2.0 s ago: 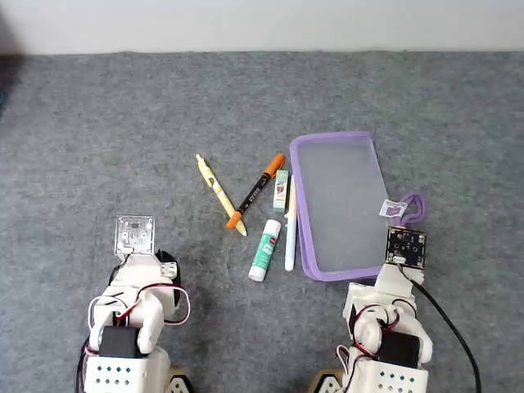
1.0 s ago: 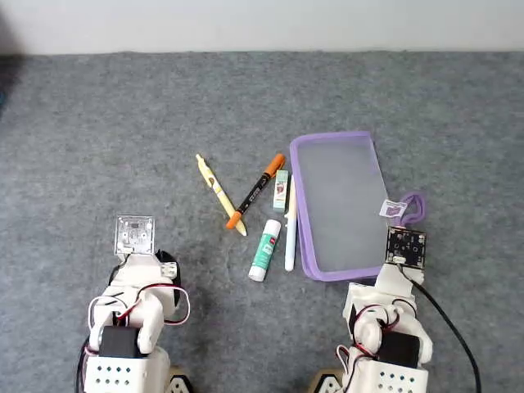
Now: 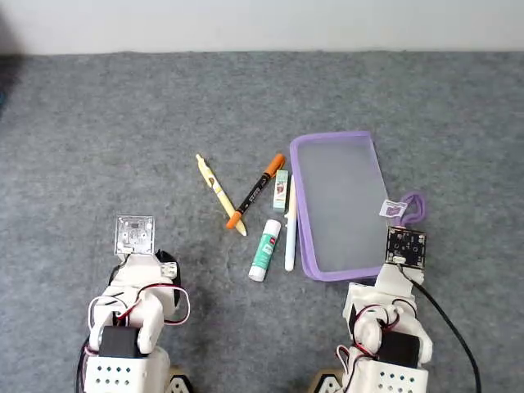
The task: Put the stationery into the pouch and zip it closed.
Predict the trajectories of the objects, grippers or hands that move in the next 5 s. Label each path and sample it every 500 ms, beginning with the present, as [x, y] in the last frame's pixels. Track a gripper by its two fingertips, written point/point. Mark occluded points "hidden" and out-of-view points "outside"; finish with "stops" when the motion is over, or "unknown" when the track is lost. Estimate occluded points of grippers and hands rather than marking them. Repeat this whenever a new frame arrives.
purple mesh zipper pouch: [342, 205] [342, 205] [342, 205] [342, 205] [342, 205] [342, 205] [342, 205] [343, 206] [344, 206] [347, 203] [343, 189]
left gripper: [153, 252]/[160, 250] [155, 238]/[171, 238] [135, 224]/[142, 223] [115, 211]/[122, 210] [121, 219]/[129, 219] [120, 218]/[127, 218] [124, 224]/[131, 224] [125, 226]/[133, 226] [125, 226]/[133, 226] [125, 226]/[133, 226] [122, 219]/[130, 219]
right gripper: [377, 287]/[385, 288] [377, 287]/[385, 288] [377, 287]/[385, 288] [378, 272]/[386, 271] [383, 269]/[391, 267] [388, 242]/[409, 239] [390, 240]/[415, 238] [389, 243]/[413, 242] [389, 245]/[407, 245] [395, 231]/[410, 232] [380, 198]/[393, 198]

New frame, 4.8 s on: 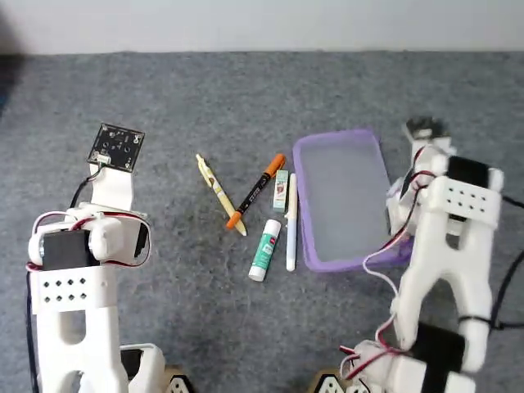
purple mesh zipper pouch: [348, 201] [335, 173] [323, 145] [309, 124] [309, 139] [311, 143] [305, 146] stops
left gripper: [125, 226]/[133, 226] [117, 209]/[125, 209] [108, 193]/[118, 193] [98, 179]/[110, 179] [97, 176]/[107, 178] [131, 174]/[142, 178] [143, 161]/[176, 166] [186, 147]/[224, 160] [222, 136]/[263, 156] [227, 137]/[265, 156] [228, 132]/[258, 143]
right gripper: [399, 223]/[412, 224] [353, 161]/[366, 159] [307, 100]/[320, 93] [232, 56]/[245, 47] [243, 105]/[255, 95] [252, 100]/[264, 90] [252, 102]/[264, 92] [252, 104]/[264, 94] stops

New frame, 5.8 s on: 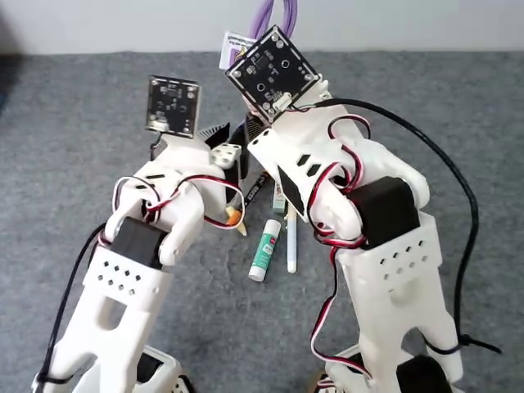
purple mesh zipper pouch: [301, 142] [303, 147] [292, 162] [292, 163] [282, 161] [269, 178] [234, 156] [193, 138] [177, 131] [203, 141] [222, 151]
mint green eraser: [280, 191] [280, 191] [280, 191] [280, 191] [270, 192] [269, 192] [269, 192] hidden hidden hidden [269, 192]
left gripper: [229, 124]/[246, 123] [247, 138]/[254, 139] [219, 159]/[227, 160] [219, 159]/[227, 160] [202, 101]/[211, 101] [148, 78]/[155, 77] [90, 82]/[98, 81] [66, 93]/[73, 92] [85, 112]/[96, 113] [145, 136]/[174, 136] [171, 147]/[222, 147]
right gripper: [250, 106]/[262, 97] [254, 110]/[266, 100] [309, 131]/[323, 121] [341, 132]/[355, 123] [318, 93]/[331, 83] [249, 57]/[263, 47] [192, 38]/[205, 26] [159, 47]/[170, 30] [156, 60]/[168, 44] [192, 77]/[205, 66] [206, 85]/[219, 75]

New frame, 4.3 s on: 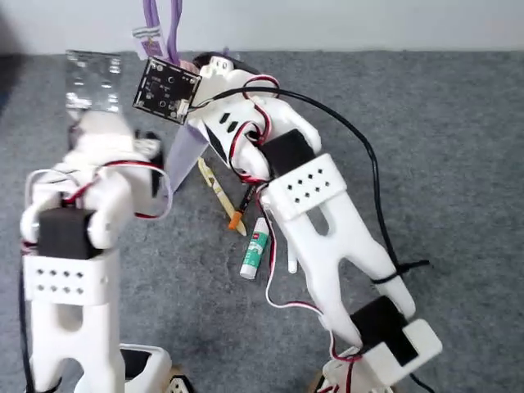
purple mesh zipper pouch: [190, 138] [223, 147] [221, 156] [211, 155] [201, 151] [192, 144] [183, 137] [174, 136] [168, 136] stops
white and pale blue pen: [292, 223] [292, 223] [292, 223] [292, 223] [292, 223] [292, 223] [292, 223] [292, 223] [291, 223] [295, 224] [303, 207]
left gripper: [138, 131]/[151, 133] [157, 143]/[208, 141] [192, 152]/[242, 156] [190, 155]/[214, 157] [181, 154]/[188, 155] [160, 145]/[167, 146] [141, 138]/[149, 139] [131, 138]/[138, 139] [124, 138]/[132, 139] stops
right gripper: [182, 72]/[196, 60] [206, 85]/[219, 75] [206, 85]/[219, 75] [206, 88]/[219, 77] [227, 103]/[241, 93] [277, 137]/[298, 130] [313, 166]/[340, 162] [293, 180]/[319, 176] [279, 192]/[304, 190] [286, 196]/[301, 195] [297, 176]/[306, 175]

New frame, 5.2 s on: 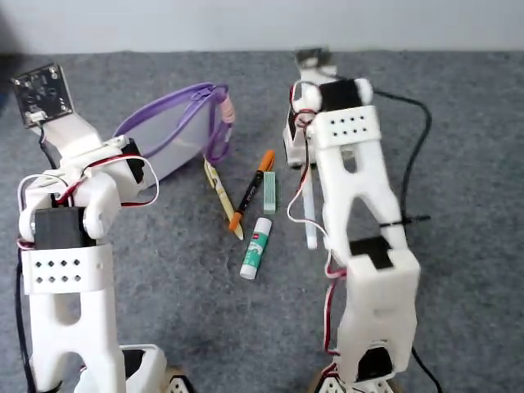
white and pale blue pen: [307, 195] [275, 149] [251, 116] [264, 128] [290, 178] [271, 146] [208, 100] [162, 102] [166, 129] [166, 156] [166, 156]
right gripper: [300, 162]/[310, 161] [269, 117]/[284, 116] [246, 82]/[266, 82] [257, 93]/[280, 94] [283, 144]/[307, 142] [267, 119]/[290, 118] [203, 80]/[228, 77] [150, 83]/[174, 70] [175, 99]/[199, 83] [242, 111]/[267, 107] [250, 160]/[276, 157]

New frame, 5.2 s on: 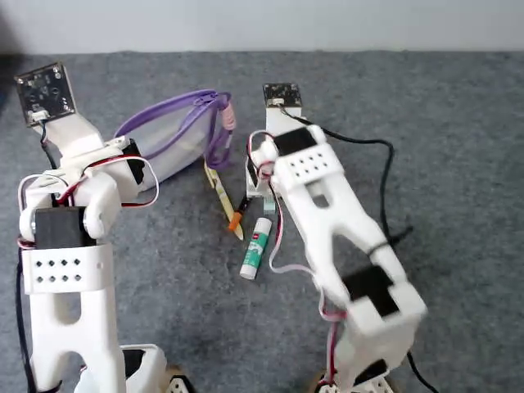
mint green eraser: [269, 192] [269, 192] [269, 192] [270, 182] [272, 169] [274, 156] [208, 84] [158, 91] hidden hidden hidden
right gripper: [253, 180]/[279, 177] [256, 188]/[278, 185] [260, 195]/[277, 193] [262, 188]/[279, 186] [263, 177]/[281, 175] [264, 166]/[284, 165] [195, 97]/[220, 94] [147, 105]/[171, 99] [180, 133]/[203, 127] [212, 162]/[235, 154] [237, 185]/[260, 176]

